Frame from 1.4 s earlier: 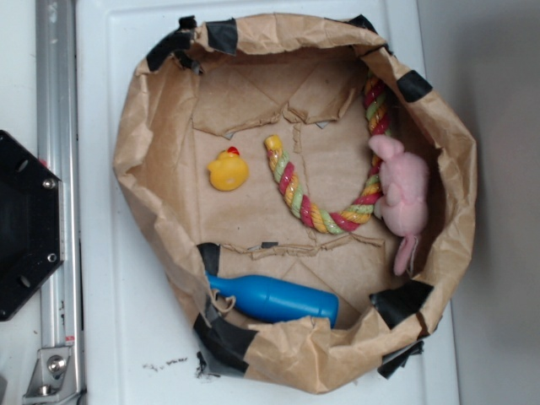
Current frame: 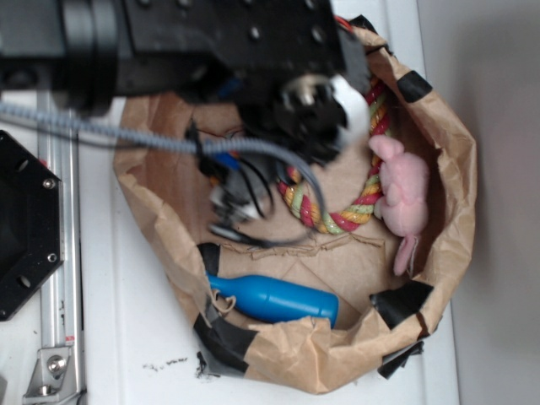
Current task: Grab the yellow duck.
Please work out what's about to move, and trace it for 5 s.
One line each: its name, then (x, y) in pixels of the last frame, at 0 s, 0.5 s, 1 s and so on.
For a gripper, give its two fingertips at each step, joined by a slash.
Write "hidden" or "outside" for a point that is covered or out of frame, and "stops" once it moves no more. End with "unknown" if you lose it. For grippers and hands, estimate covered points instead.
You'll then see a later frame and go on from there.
yellow rubber duck: hidden hidden (228, 170) (228, 170) (228, 170) (228, 170) (230, 170) (232, 169) (220, 172) (204, 176) (194, 178)
black robot gripper: (238, 150)/(267, 121) (208, 139)/(238, 106) (192, 134)/(220, 100) (196, 138)/(220, 105) (207, 147)/(229, 113) (218, 154)/(238, 119) (221, 150)/(240, 115) (225, 146)/(243, 111) (224, 163)/(241, 127) (222, 184)/(238, 148) (221, 197)/(236, 160)

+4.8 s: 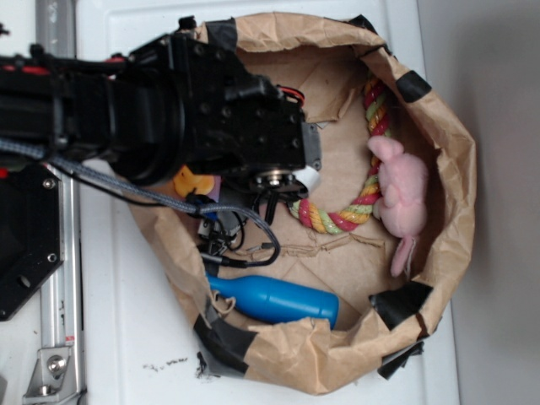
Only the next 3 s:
black robot gripper: (221, 197)/(236, 160) (221, 197)/(236, 160) (213, 193)/(231, 156) (190, 184)/(212, 149) (187, 183)/(209, 150) (191, 185)/(212, 152) (193, 186)/(213, 154)

